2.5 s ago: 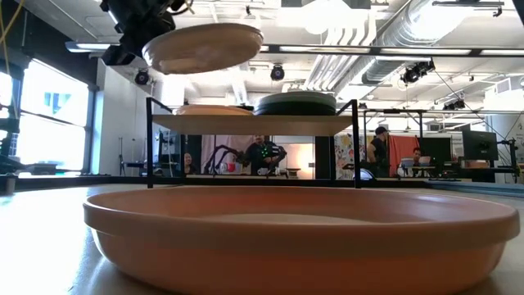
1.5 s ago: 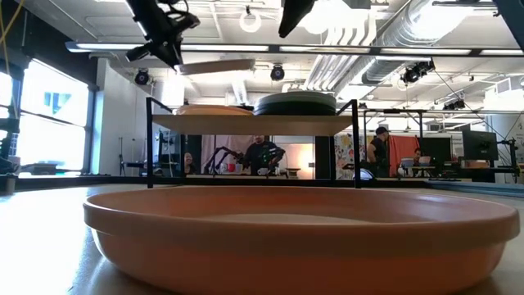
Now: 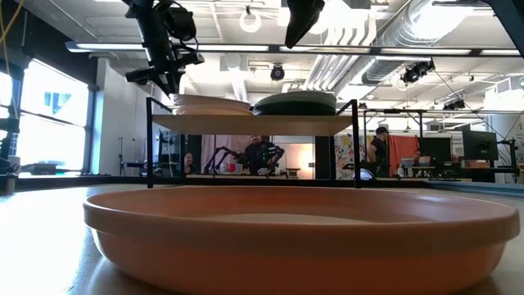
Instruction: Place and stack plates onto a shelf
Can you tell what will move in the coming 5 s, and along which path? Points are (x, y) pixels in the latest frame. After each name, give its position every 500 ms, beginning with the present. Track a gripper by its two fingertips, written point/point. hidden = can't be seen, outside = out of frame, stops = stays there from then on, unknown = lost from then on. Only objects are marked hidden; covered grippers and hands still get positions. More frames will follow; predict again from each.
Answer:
robot's left gripper: (176, 103)/(176, 103) (178, 103)/(178, 103) (178, 107)/(179, 107) (178, 107)/(180, 107) (178, 106)/(184, 104) (179, 101)/(185, 99) (188, 111)/(194, 109) (191, 118)/(196, 117) (196, 90)/(201, 87) (161, 53)/(165, 50) (112, 52)/(114, 47)
robot's right gripper: (288, 45)/(289, 48) (288, 45)/(289, 48) (288, 45)/(289, 48) (288, 45)/(289, 48) (288, 45)/(289, 48) (288, 45)/(290, 48) (289, 46)/(290, 48) (290, 46)/(292, 49) (290, 44)/(292, 48) (297, 18)/(297, 28) outside

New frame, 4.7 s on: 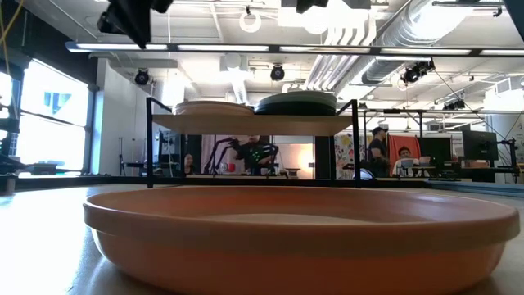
orange plate: (301, 237) (301, 237) (301, 237) (303, 237) (312, 237) (320, 238) (310, 237) (300, 220) (303, 218) stops
robot's left gripper: (145, 49)/(149, 45) (93, 52)/(95, 46) (77, 44)/(77, 35) (48, 60)/(45, 51) (76, 47)/(73, 34) (109, 41)/(108, 27) (114, 43)/(113, 30) stops
robot's right gripper: outside/(300, 12) outside outside (496, 62)/(427, 92) (519, 152)/(441, 162) outside/(459, 217) (509, 240)/(438, 231) (431, 216)/(428, 215) (386, 157)/(386, 157) (437, 189)/(404, 191) (444, 245)/(396, 238)

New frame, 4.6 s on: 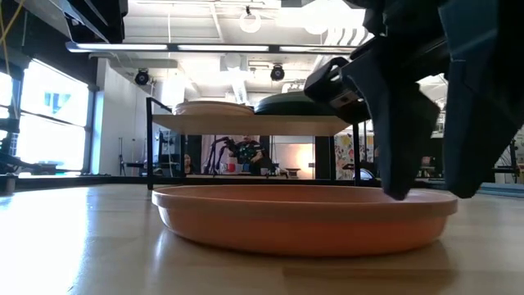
orange plate: (304, 218) (304, 218) (291, 206) (265, 113) (262, 76) (236, 44) (241, 40) (247, 38) (242, 32) (246, 25) (218, 43)
robot's left gripper: (115, 43)/(114, 30) (116, 43)/(114, 30) (116, 43)/(114, 30) (122, 48)/(123, 36) (156, 67)/(161, 57) (172, 76)/(178, 68) (174, 78)/(181, 70) (173, 78)/(180, 71) (174, 78)/(180, 71) (182, 75)/(182, 75) (177, 83)/(177, 82)
robot's right gripper: (439, 188)/(396, 191) (437, 245)/(391, 238) (408, 233)/(405, 232) (339, 73)/(338, 73) (312, 32)/(312, 32) (273, 3)/(273, 3) (275, 1)/(275, 1) outside outside outside outside

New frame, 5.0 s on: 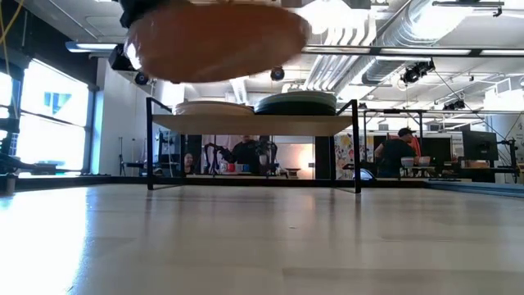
orange plate: (218, 43) (220, 52) (220, 56) (216, 53) (213, 63) (214, 87) (213, 95) (215, 100) stops
robot's left gripper: (177, 83)/(177, 82) (180, 90)/(180, 90) (181, 75)/(182, 74) (186, 61)/(187, 61) (181, 67)/(181, 67) (182, 91)/(182, 91) (181, 96)/(181, 96) (181, 101)/(181, 101) (182, 103)/(182, 103) (179, 104)/(184, 102) (181, 101)/(187, 98)
robot's right gripper: outside outside (309, 37)/(306, 35) (313, 69)/(311, 67) (310, 79)/(310, 78) stops

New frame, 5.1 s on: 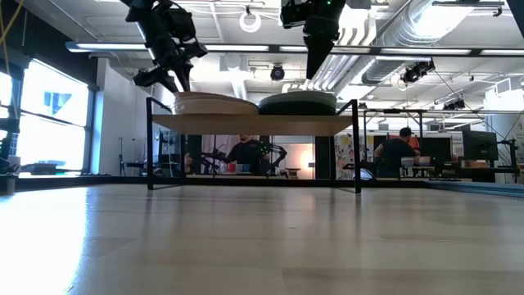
robot's left gripper: (182, 100)/(188, 97) (191, 87)/(196, 83) (201, 100)/(206, 97) (202, 115)/(208, 112) (196, 117)/(202, 115) (206, 97)/(211, 95) (157, 51)/(162, 47) (92, 39)/(91, 33) (4, 74)/outside outside outside
robot's right gripper: (309, 79)/(309, 79) (309, 79)/(309, 79) (308, 79)/(309, 79) (309, 79)/(309, 79) (309, 79)/(309, 79) (309, 79)/(309, 79) (304, 71)/(305, 75) (318, 59)/(320, 66) (324, 34)/(327, 43) (335, 15)/(339, 26) (334, 12)/(338, 23)

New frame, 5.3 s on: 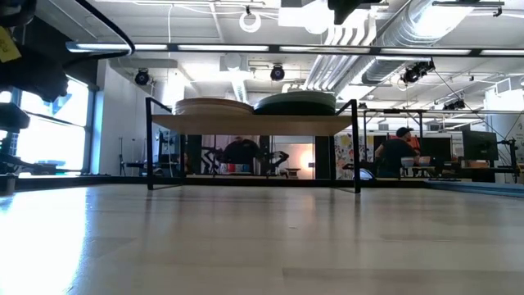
pale green plate: hidden (2, 180) (1, 185) (4, 167) (82, 131) (165, 104) (189, 80) (196, 61) (208, 73) (212, 89) (212, 99)
robot's left gripper: outside outside outside outside (29, 140)/(29, 140) (115, 120)/(115, 120) (145, 90)/(145, 90) (159, 66)/(159, 66) (170, 75)/(170, 75) (175, 91)/(175, 91) (178, 105)/(178, 105)
robot's right gripper: (333, 12)/(337, 23) (332, 11)/(336, 22) (327, 8)/(331, 20) (315, 14)/(319, 24) (292, 37)/(302, 46) (265, 44)/(274, 52) (250, 43)/(258, 49) (258, 53)/(265, 57) (269, 63)/(277, 65) (276, 69)/(283, 71) (277, 70)/(284, 71)

